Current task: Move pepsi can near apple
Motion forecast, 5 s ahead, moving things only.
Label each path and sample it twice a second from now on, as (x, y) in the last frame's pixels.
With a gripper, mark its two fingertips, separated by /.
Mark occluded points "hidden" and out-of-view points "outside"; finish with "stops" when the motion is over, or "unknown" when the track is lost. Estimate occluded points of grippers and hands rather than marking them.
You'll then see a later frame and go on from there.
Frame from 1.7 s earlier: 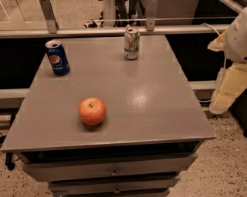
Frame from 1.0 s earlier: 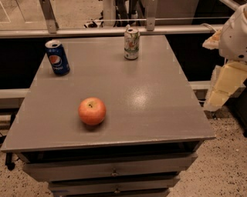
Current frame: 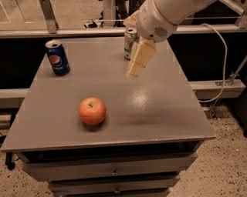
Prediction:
blue pepsi can: (58, 58) (58, 58) (58, 58) (58, 58) (58, 58) (58, 58) (58, 58) (59, 57) (62, 56) (81, 55) (96, 63)
robot gripper: (130, 77)/(125, 23) (127, 76)/(124, 22) (107, 73)/(108, 23) (79, 70)/(84, 24) (51, 66)/(60, 25) (44, 69)/(53, 32) (45, 70)/(52, 38) (47, 68)/(53, 42) (51, 62)/(59, 43) (69, 61)/(76, 43) (84, 68)/(91, 50)

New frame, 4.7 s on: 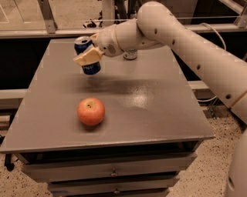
blue pepsi can: (88, 55) (101, 67) (114, 79) (120, 88) (116, 92) (116, 99) (125, 108) (134, 116) (129, 107) (128, 106) (125, 103)
red apple: (92, 111) (92, 111) (92, 111) (92, 111) (88, 113) (84, 114) (86, 112) (89, 110) (101, 106) (101, 102) (87, 97)
robot gripper: (75, 60)/(82, 43) (88, 72)/(95, 53) (101, 84)/(107, 63) (107, 93)/(113, 71) (103, 99)/(107, 75) (102, 108)/(107, 80) (108, 117)/(114, 82) (113, 126)/(122, 84) (110, 113)/(118, 78) (111, 108)/(117, 82) (109, 104)/(115, 81)

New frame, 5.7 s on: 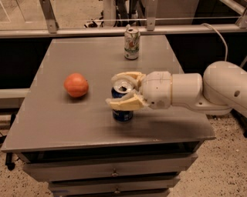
blue pepsi can: (123, 100) (122, 94) (120, 77) (118, 67) (113, 63) (109, 67) (107, 71) (102, 74) (97, 76) (90, 78) (81, 83)
red apple: (76, 85) (70, 81) (69, 78) (71, 82) (79, 86) (81, 95) (84, 104) (83, 110) (83, 110) (82, 111) (79, 115)
robot gripper: (107, 102)/(113, 80) (107, 95)/(112, 74) (105, 77)/(110, 58) (103, 65)/(108, 47) (98, 60)/(103, 44) (94, 64)/(99, 48) (92, 68)/(98, 52) (87, 70)/(93, 55) (82, 72)/(88, 57) (75, 75)/(81, 59) (66, 79)/(72, 63)

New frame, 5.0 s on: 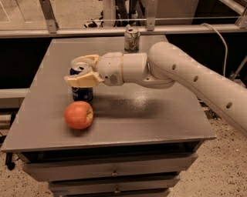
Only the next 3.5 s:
robot gripper: (66, 79)/(72, 63) (65, 80)/(70, 64) (64, 82)/(69, 65) (63, 86)/(71, 62) (64, 97)/(76, 56) (71, 99)/(86, 53) (92, 100)/(106, 54) (120, 99)/(134, 55)

